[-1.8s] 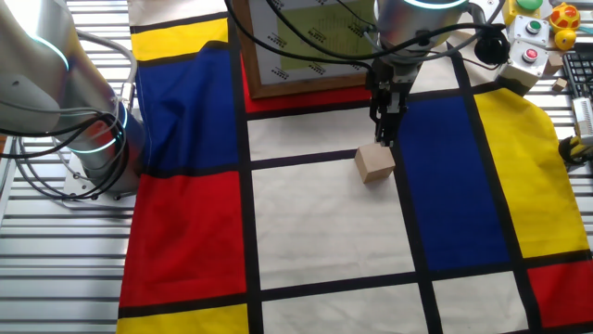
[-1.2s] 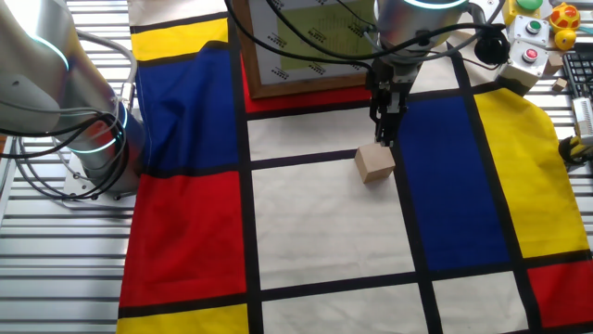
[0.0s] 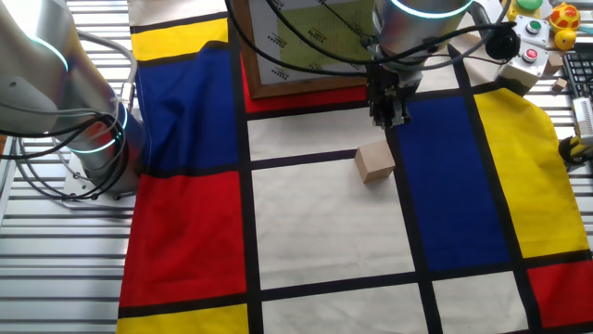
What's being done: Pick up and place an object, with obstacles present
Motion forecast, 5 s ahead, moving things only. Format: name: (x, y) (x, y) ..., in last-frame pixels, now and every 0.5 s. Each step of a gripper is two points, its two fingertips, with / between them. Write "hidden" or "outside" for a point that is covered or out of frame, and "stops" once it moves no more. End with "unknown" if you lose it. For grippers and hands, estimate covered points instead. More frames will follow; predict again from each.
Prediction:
wooden cube: (374, 162) (374, 162) (374, 162) (374, 162) (374, 162) (374, 163) (373, 164) (373, 164) (376, 162) (380, 151) (388, 118)
gripper: (374, 115)/(378, 131) (378, 136)/(378, 136) (377, 142)/(380, 149) (375, 138)/(388, 167) (372, 133)/(392, 176) (371, 137)/(390, 176) (371, 143)/(387, 176) (372, 145)/(387, 178) (376, 151)/(385, 175) (382, 138)/(392, 163) (391, 106)/(401, 134)

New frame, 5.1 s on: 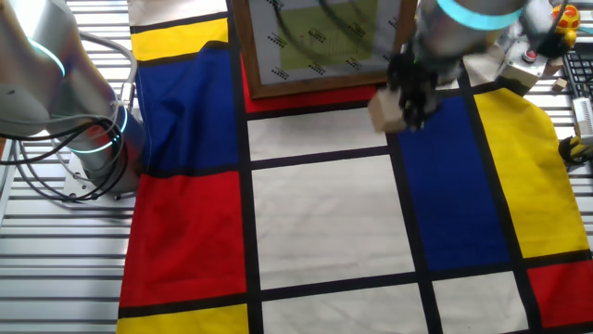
wooden cube: (389, 110) (394, 71) (401, 36) (408, 8) (410, 3) (411, 0) (412, 0) (413, 0) hidden hidden hidden
gripper: (393, 98)/(403, 125) (397, 56)/(406, 84) (407, 18)/(414, 48) outside/(420, 15) outside/(424, 1) outside outside outside outside outside outside

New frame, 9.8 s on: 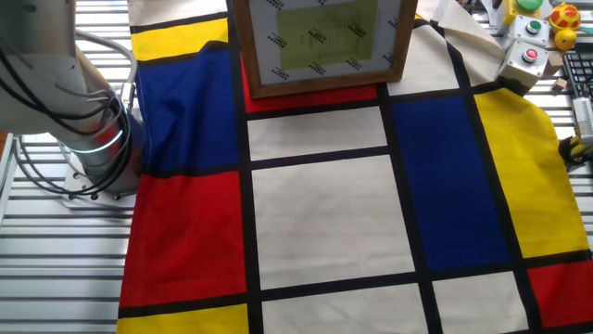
gripper: outside outside outside outside outside outside/(387, 6) outside/(385, 11) stops

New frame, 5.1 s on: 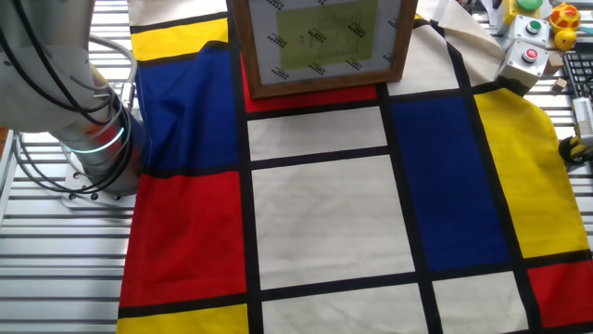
gripper: outside/(385, 11) outside/(385, 12) outside/(390, 11) outside outside outside outside outside outside stops

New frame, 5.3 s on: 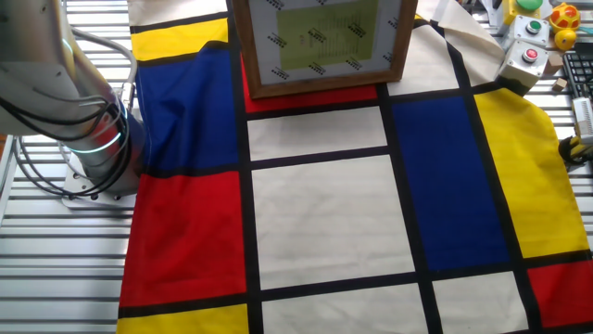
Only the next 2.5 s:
gripper: outside outside (409, 29)/(409, 29) (399, 76)/(399, 76) (372, 93)/(372, 93) (343, 104)/(343, 104)

